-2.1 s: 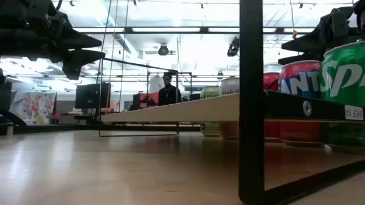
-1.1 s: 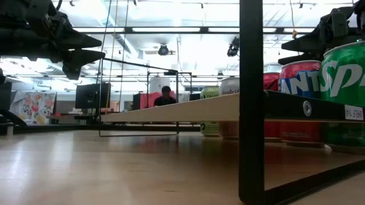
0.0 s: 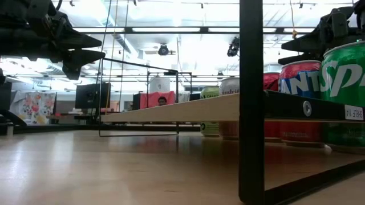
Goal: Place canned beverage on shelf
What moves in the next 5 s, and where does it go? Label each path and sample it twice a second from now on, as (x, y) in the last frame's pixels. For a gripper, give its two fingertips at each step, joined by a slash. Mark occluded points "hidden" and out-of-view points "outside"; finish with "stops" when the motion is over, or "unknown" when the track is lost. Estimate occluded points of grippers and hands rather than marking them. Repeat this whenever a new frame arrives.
robot's left gripper: (106, 56)/(104, 46) (106, 56)/(104, 46) (106, 56)/(104, 46) (106, 56)/(104, 46) (106, 32)/(102, 19) (106, 29)/(102, 17) (104, 5)/outside outside outside outside outside
robot's right gripper: (278, 38)/(275, 52) (278, 38)/(275, 52) (278, 38)/(275, 52) (278, 38)/(275, 52) (278, 38)/(275, 52) (277, 33)/(275, 51) (275, 34)/(277, 55) (275, 15)/(271, 40) (253, 32)/(254, 46) (245, 43)/(245, 52) (214, 61)/(218, 65)

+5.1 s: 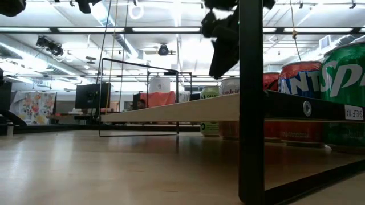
light green Sanzo calamansi can: (211, 112) (211, 112) (210, 112) (202, 85) (205, 58) (233, 44) (274, 39) (286, 50) (290, 53) stops
robot's left gripper: outside outside outside (117, 8)/(119, 2) (117, 7)/(119, 1) outside stops
robot's right gripper: (212, 67)/(216, 70) (211, 83)/(214, 83) (210, 89)/(215, 90) (205, 67)/(210, 70) (201, 26)/(209, 42) (228, 7)/(243, 26) outside/(277, 16) (264, 14)/(285, 33) (278, 16)/(297, 35) outside/(292, 13) outside/(271, 11)

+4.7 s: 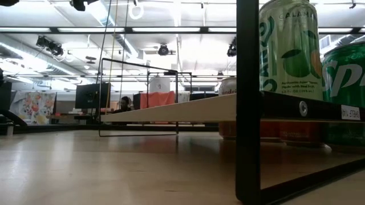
light green Sanzo calamansi can: (290, 52) (290, 52) (290, 52) (307, 52) (310, 52) stops
white and pink Spindrift can: (233, 109) (233, 109) (233, 109) (233, 109) (233, 109) (233, 109) (237, 109) (236, 101) (228, 59) (211, 26) (201, 1)
robot's right gripper: outside/(280, 4) outside/(265, 18) (250, 24)/(266, 39) (269, 30)/(285, 38) (244, 31)/(256, 37) (224, 57)/(230, 59) (237, 90)/(241, 90) (237, 91)/(242, 91) (221, 42)/(233, 49) outside/(240, 20) outside

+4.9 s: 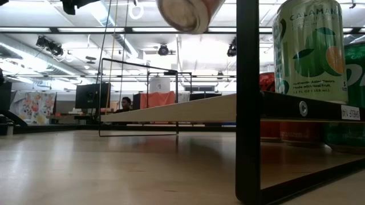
white and pink Spindrift can: (197, 0) (215, 7) (233, 13) (245, 20) (249, 27) (250, 32) (250, 31) (253, 30) (259, 29) (265, 27) (270, 26)
robot's right gripper: outside outside outside outside/(259, 30) outside/(258, 32) outside/(255, 25) outside/(212, 16) (221, 24)/(234, 48) (249, 22)/(256, 46) (240, 40)/(247, 46) (248, 49)/(252, 50)

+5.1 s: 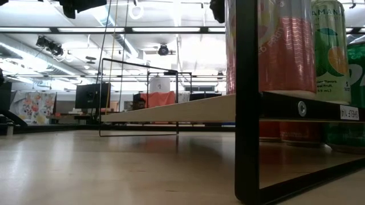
red Coca-Cola can: (270, 107) (270, 107) (270, 106) (266, 88) (230, 52) (216, 54) (203, 56) (202, 51) (202, 52) (207, 53) (211, 54)
robot's right gripper: (247, 48)/(253, 51) (258, 69)/(265, 72) (258, 81)/(266, 84) (250, 66)/(260, 72) (222, 20)/(235, 38) (200, 12)/(216, 35) (193, 23)/(211, 43) (193, 15)/(211, 41) (185, 7)/(208, 35) (180, 26)/(203, 44) (200, 36)/(218, 47)

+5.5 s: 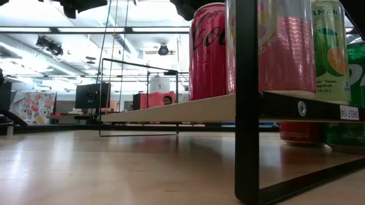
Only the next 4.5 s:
red Coca-Cola can: (215, 54) (212, 52) (209, 49) (206, 47) stops
robot's right gripper: (216, 40)/(230, 49) (224, 38)/(233, 49) (221, 28)/(233, 44) (219, 39)/(227, 47) (243, 33)/(250, 37) (312, 32)/(321, 36) (352, 44)/outside outside outside outside

